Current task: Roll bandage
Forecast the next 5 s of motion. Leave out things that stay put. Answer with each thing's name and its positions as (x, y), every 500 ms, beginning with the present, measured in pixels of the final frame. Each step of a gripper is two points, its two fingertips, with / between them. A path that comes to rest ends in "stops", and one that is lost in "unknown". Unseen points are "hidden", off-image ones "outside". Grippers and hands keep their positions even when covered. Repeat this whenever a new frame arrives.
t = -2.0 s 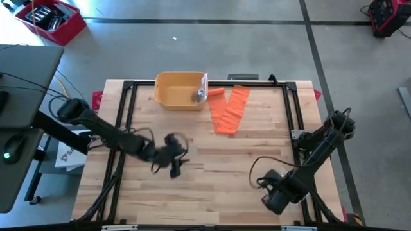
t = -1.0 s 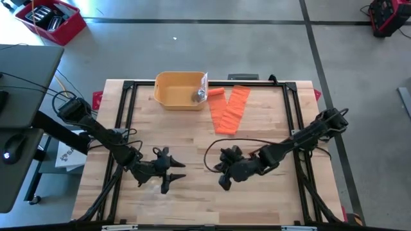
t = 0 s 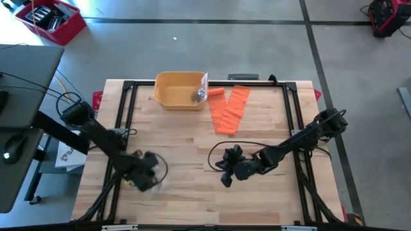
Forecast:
clear plastic wrapper: (153, 180) (158, 170) stops
robot's left gripper: (150, 166)/(153, 171) (161, 142)/(164, 147) (166, 129)/(170, 134) (168, 127)/(172, 131) (169, 128)/(173, 133) (169, 129)/(173, 133) (175, 132)/(179, 136) (178, 131)/(182, 136) (183, 130)/(186, 135) stops
robot's right gripper: (215, 164)/(216, 164) (216, 120)/(218, 117) (223, 96)/(225, 93) (221, 92)/(224, 90) (220, 93)/(222, 92) (220, 92)/(220, 92) (227, 92)/(227, 92) (234, 106)/(234, 105) (230, 105)/(235, 103) (229, 103)/(234, 101) (229, 102)/(232, 100)

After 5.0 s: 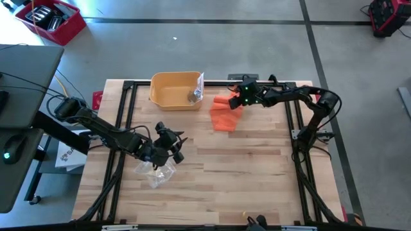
orange bandage: (227, 111) (227, 111) (227, 109) (230, 123) (231, 134) (231, 135) (232, 135) (233, 136) (233, 131) (231, 134) (228, 141)
robot's left gripper: (184, 132)/(187, 137) (184, 133)/(187, 138) (182, 131)/(186, 136) (188, 141)/(191, 147) (194, 143)/(196, 150) (194, 140)/(196, 146) (195, 139)/(197, 146) (198, 142)/(199, 148) (197, 141)/(199, 147) (203, 147)/(204, 154) (205, 145)/(207, 152)
robot's right gripper: (229, 102)/(232, 100) (230, 103)/(231, 102) (230, 97)/(230, 97) (233, 107)/(233, 107) (234, 129)/(234, 129) (234, 158)/(233, 153) (232, 148)/(231, 142) (234, 150)/(233, 148) (241, 136)/(241, 136) (244, 121)/(244, 121) (222, 136)/(222, 136)

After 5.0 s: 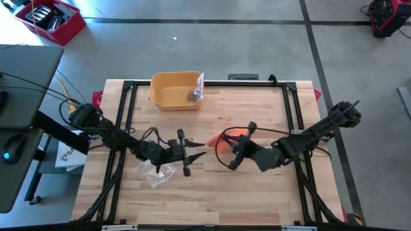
orange bandage: (228, 141) (226, 140) (224, 139) (222, 137) (222, 135) (222, 134) (222, 134) (220, 135) (213, 137) (214, 133) (220, 127)
robot's left gripper: (205, 145)/(207, 152) (187, 140)/(190, 146) (199, 142)/(200, 149) (205, 133)/(207, 142) (204, 129)/(207, 137) (206, 122)/(209, 130) (209, 119)/(212, 127) (210, 124)/(211, 125) (197, 128)/(197, 128) (198, 125)/(198, 125) (210, 108)/(210, 109)
robot's right gripper: (222, 136)/(222, 136) (223, 123)/(223, 123) (237, 123)/(237, 123) (230, 117)/(230, 117) (229, 116)/(229, 116) (229, 114)/(229, 114) (226, 116)/(226, 116) (223, 118)/(223, 118) (222, 126)/(224, 122) (229, 132)/(233, 126) (250, 118)/(254, 114)

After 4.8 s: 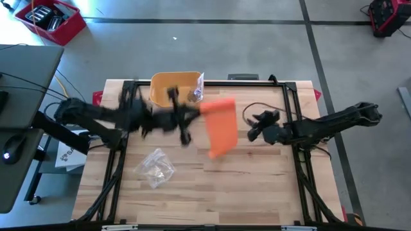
orange bandage: (220, 125) (219, 131) (213, 150) (235, 136) (232, 135) (234, 139) (236, 141) (235, 140) (239, 132) (251, 112) (248, 117)
robot's left gripper: (208, 113)/(208, 114) (200, 121)/(200, 122) (200, 147)/(200, 148) (224, 80)/(224, 81) (218, 91)/(218, 91) (227, 104)/(227, 104) (229, 110)/(229, 111) (229, 115)/(229, 115) (228, 131)/(228, 131) (219, 144)/(219, 144) (216, 144)/(216, 144)
robot's right gripper: (247, 120)/(251, 116) (248, 124)/(252, 120) (250, 130)/(253, 125) (251, 136)/(254, 131) (253, 138)/(256, 133) (256, 181)/(256, 175) (248, 179)/(247, 176) (238, 184)/(238, 184) (257, 124)/(257, 124) (284, 68)/(284, 68) (276, 49)/(276, 49)

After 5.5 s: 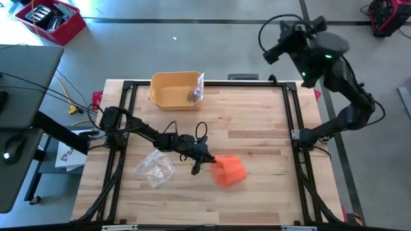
orange bandage: (228, 170) (227, 170) (227, 165) (227, 162) (226, 162) (224, 160) (224, 152) (230, 138) (231, 126) (233, 132) (231, 135)
robot's left gripper: (216, 161)/(216, 161) (216, 159)/(216, 159) (217, 156)/(217, 156) (215, 152)/(215, 152) (215, 151)/(215, 151) (215, 149)/(215, 149) (215, 148)/(215, 148) (216, 148)/(216, 149) (216, 151)/(216, 151) (214, 164)/(214, 164) (215, 165)/(215, 165)
robot's right gripper: (280, 22)/(280, 22) (245, 115)/(245, 115) (244, 154)/(244, 154) (250, 167)/(251, 165) (240, 170)/(241, 161) (232, 168)/(232, 168) (228, 140)/(228, 140) (239, 116)/(239, 116) (240, 108)/(240, 108) (245, 85)/(245, 85) (235, 96)/(235, 96)

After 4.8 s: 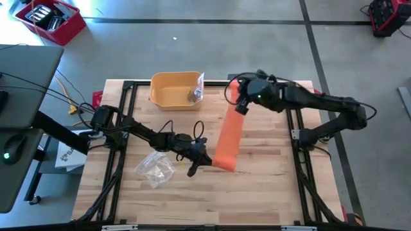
orange bandage: (229, 130) (233, 142) (240, 148) (239, 160) (235, 166) (232, 156) (228, 138) (223, 132) (221, 134) (219, 147) (233, 143)
robot's left gripper: (215, 165)/(215, 165) (215, 165)/(215, 165) (219, 170)/(219, 170) (226, 176)/(226, 176) (224, 153)/(224, 153) (217, 152)/(217, 152) (220, 100)/(220, 100) (213, 101)/(213, 101) (210, 106)/(210, 106) (211, 115)/(211, 115) (214, 141)/(214, 141)
robot's right gripper: (238, 87)/(238, 87) (241, 109)/(242, 109) (243, 111)/(247, 105) (244, 132)/(247, 125) (249, 142)/(252, 136) (246, 167)/(249, 159) (242, 169)/(245, 162) (235, 182)/(235, 175) (228, 175)/(228, 173) (230, 187)/(230, 187) (260, 151)/(260, 151)

